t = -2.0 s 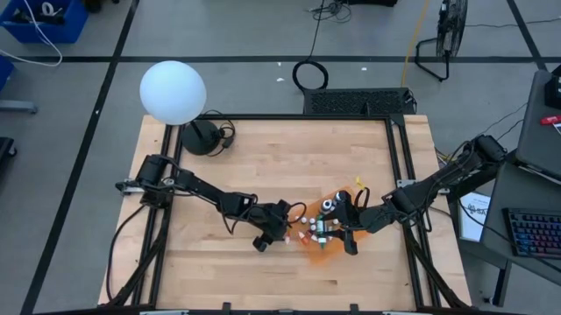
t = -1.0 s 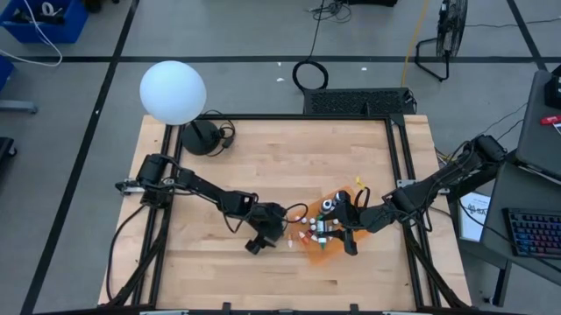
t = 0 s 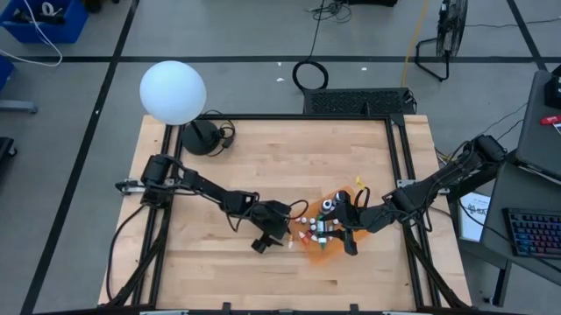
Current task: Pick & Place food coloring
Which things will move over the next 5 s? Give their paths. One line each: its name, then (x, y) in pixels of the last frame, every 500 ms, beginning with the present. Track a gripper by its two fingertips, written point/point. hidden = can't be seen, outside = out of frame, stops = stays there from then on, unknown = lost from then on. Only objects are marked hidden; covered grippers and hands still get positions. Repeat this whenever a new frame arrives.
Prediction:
robot's left gripper: (292, 234)/(284, 246) (292, 240)/(284, 251) (285, 243)/(277, 253) (285, 245)/(278, 256) (292, 241)/(285, 252) (294, 245)/(288, 258) (288, 250)/(282, 262) (289, 245)/(288, 258) (287, 241)/(289, 254) (287, 241)/(287, 254) (292, 232)/(288, 245)

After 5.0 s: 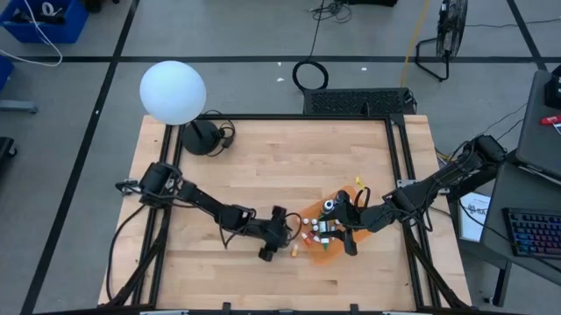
robot's left gripper: (292, 232)/(288, 245) (293, 251)/(287, 263) (295, 247)/(294, 261) (297, 244)/(301, 256) (296, 247)/(298, 260) (297, 244)/(295, 257) (296, 243)/(291, 256) (290, 244)/(285, 257) (287, 244)/(282, 257) (287, 246)/(283, 256) (285, 251)/(284, 254)

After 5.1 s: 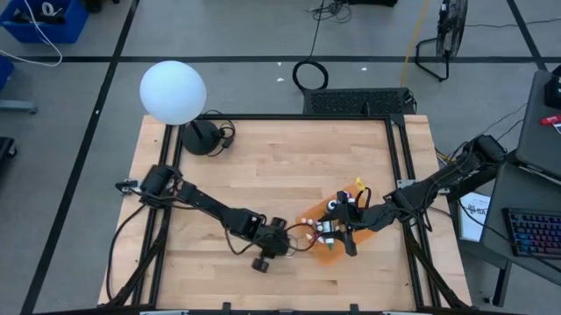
small orange food coloring bottle with white cap: (290, 251) (301, 219) (302, 207) (302, 207) (302, 210) hidden hidden hidden hidden hidden (347, 234)
robot's left gripper: (281, 252)/(280, 255) (294, 212)/(294, 215) (302, 203)/(302, 206) (302, 204)/(302, 207) (304, 203)/(304, 212) (295, 212)/(294, 224) (284, 204)/(284, 215) (284, 204)/(284, 215) (284, 204)/(284, 215) (284, 204)/(284, 215) (249, 183)/(250, 194)
robot's right gripper: (319, 233)/(318, 221) (315, 219)/(315, 207) (304, 213)/(306, 201) (302, 208)/(304, 200) (304, 209)/(305, 207) (334, 208)/(335, 205) (351, 231)/(352, 229) (352, 234)/(352, 232) (347, 239)/(349, 233) (349, 243)/(352, 234) (352, 210)/(352, 199)

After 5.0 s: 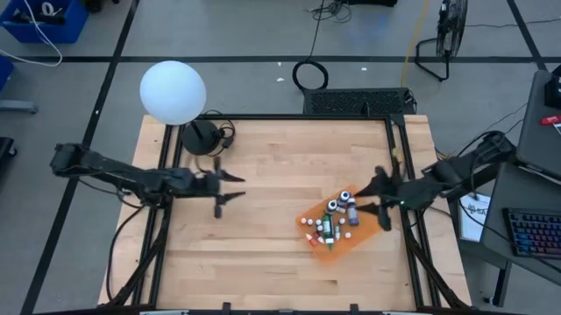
robot's left gripper: (249, 183)/(250, 194) (228, 183)/(228, 193) (227, 183)/(227, 193) (228, 180)/(227, 189) stops
robot's right gripper: (352, 210)/(352, 199) (353, 191)/(353, 180) (347, 188)/(347, 178) (347, 184)/(347, 174) stops

